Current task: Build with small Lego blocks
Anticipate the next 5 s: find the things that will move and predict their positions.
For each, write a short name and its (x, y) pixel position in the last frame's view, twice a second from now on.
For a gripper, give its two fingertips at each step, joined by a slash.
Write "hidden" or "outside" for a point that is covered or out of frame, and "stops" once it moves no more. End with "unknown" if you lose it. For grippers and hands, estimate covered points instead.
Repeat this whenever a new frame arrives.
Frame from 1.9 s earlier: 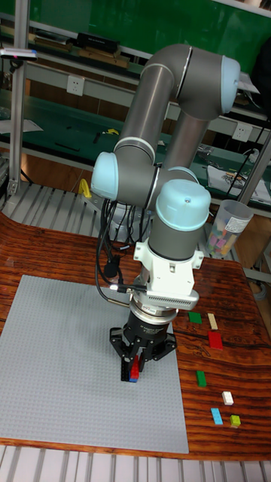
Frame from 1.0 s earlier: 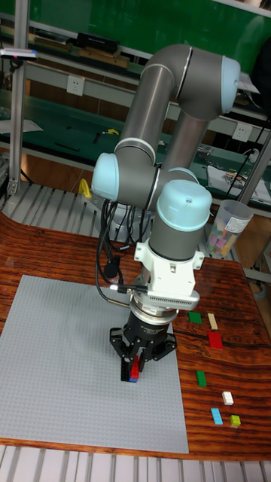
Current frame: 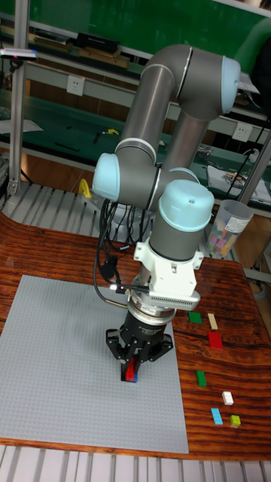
long red Lego brick: (130, 368) (133, 367) (135, 365) (136, 367) (135, 366) (133, 364) (133, 361) (133, 359) (133, 357) (134, 358) (135, 360)
black two-finger gripper: (124, 372)/(136, 373) (127, 370)/(139, 371) (130, 368)/(141, 369) (130, 370)/(142, 372) (129, 370)/(141, 371) (127, 367)/(138, 368) (127, 364)/(139, 366) (127, 362)/(139, 364) (128, 360)/(139, 362) (129, 361)/(140, 363) (130, 363)/(141, 364)

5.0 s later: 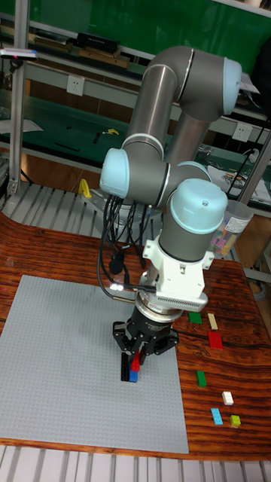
long red Lego brick: (135, 360) (136, 361) (136, 363) (136, 365) (135, 366) (135, 367) (134, 366) stops
black two-finger gripper: (130, 363)/(141, 364) (130, 364)/(142, 366) (131, 366)/(142, 368) (130, 367)/(142, 369) (130, 369)/(141, 371) (129, 370)/(141, 372) (126, 367)/(142, 369) (123, 365)/(143, 366) (122, 362)/(144, 364) (130, 361)/(145, 362) (138, 360)/(146, 361)

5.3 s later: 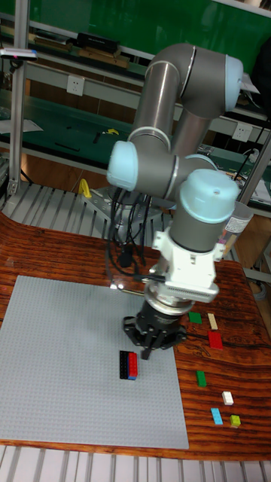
black two-finger gripper: (143, 359)/(147, 360) (160, 361)/(163, 362) (172, 363)/(176, 363) (186, 364)/(189, 364) (190, 369)/(200, 370) (189, 375)/(208, 376) (191, 376)/(210, 377) (193, 375)/(211, 377) (194, 373)/(212, 376) (190, 371)/(211, 374) (187, 369)/(209, 372)

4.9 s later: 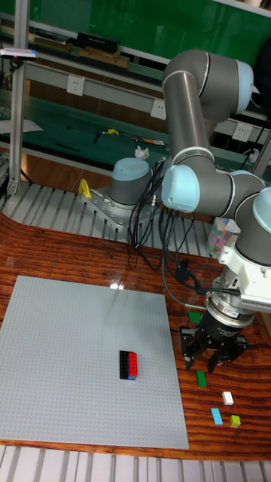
black two-finger gripper: (188, 369)/(210, 372) (186, 368)/(207, 371) (184, 366)/(205, 370) (185, 366)/(206, 370) (189, 368)/(210, 372) (194, 370)/(214, 373) (196, 372)/(216, 375) (196, 375)/(213, 377) (195, 378)/(211, 379) (196, 377)/(209, 379) (197, 376)/(207, 377)

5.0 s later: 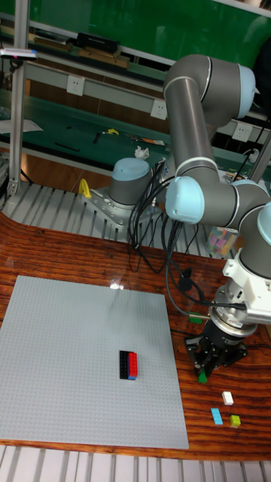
narrow green Lego brick: (202, 375) (206, 376) (210, 377) (192, 370) (174, 363) (158, 361) (142, 359) (134, 358) (138, 360) (141, 360) (136, 357)
black two-finger gripper: (197, 376)/(207, 377) (201, 376)/(212, 378) (205, 377)/(216, 378) (188, 370)/(198, 371) (170, 363)/(180, 365) (153, 361)/(163, 363) (137, 359)/(147, 361) (128, 359)/(139, 360) (133, 360)/(144, 362) (136, 361)/(146, 362) (131, 357)/(141, 359)

